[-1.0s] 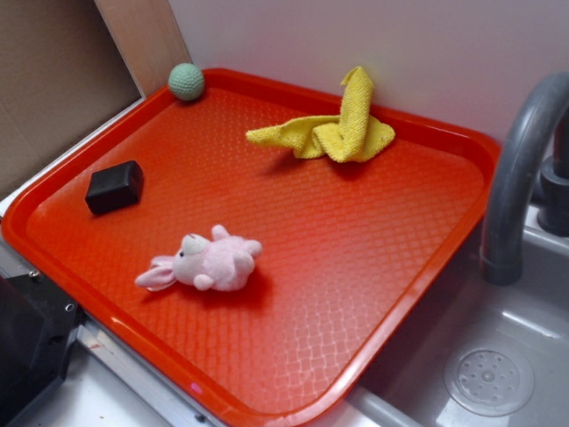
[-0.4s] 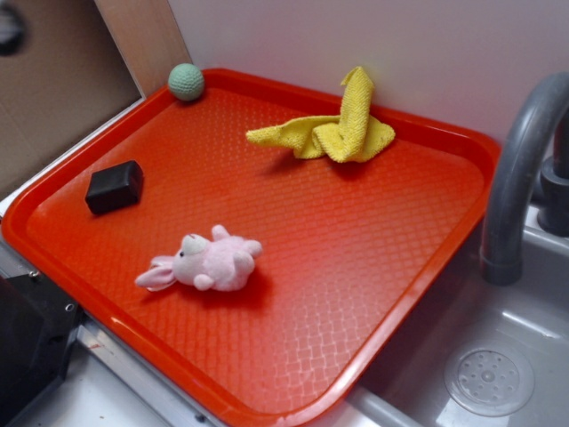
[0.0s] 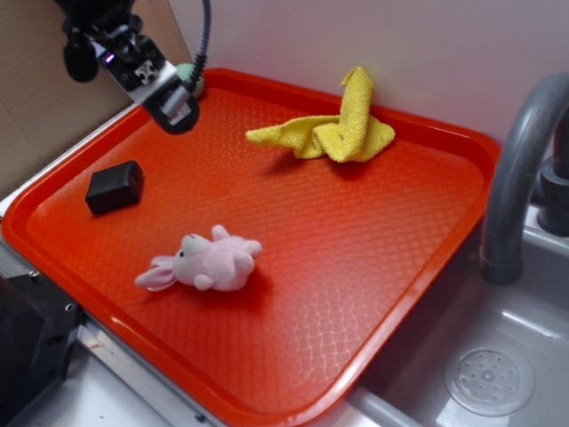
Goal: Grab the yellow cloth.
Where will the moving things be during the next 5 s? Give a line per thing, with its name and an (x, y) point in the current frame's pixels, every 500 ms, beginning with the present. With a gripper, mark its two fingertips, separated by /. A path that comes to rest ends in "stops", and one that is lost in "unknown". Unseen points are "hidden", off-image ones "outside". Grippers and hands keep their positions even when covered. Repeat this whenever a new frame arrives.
yellow cloth: (336, 131) (336, 131) (336, 131) (331, 131) (327, 132) (314, 133) (307, 133) (307, 134) (309, 136) (278, 127) (248, 118)
black robot gripper: (84, 77)/(181, 127) (79, 71)/(180, 123) (226, 97)/(293, 137) (274, 121)/(328, 159) (305, 136)/(351, 171) (246, 125)/(282, 145) (192, 108)/(217, 118) (232, 101)/(271, 117) (292, 93)/(354, 109) (265, 87)/(313, 101) (239, 82)/(273, 93)

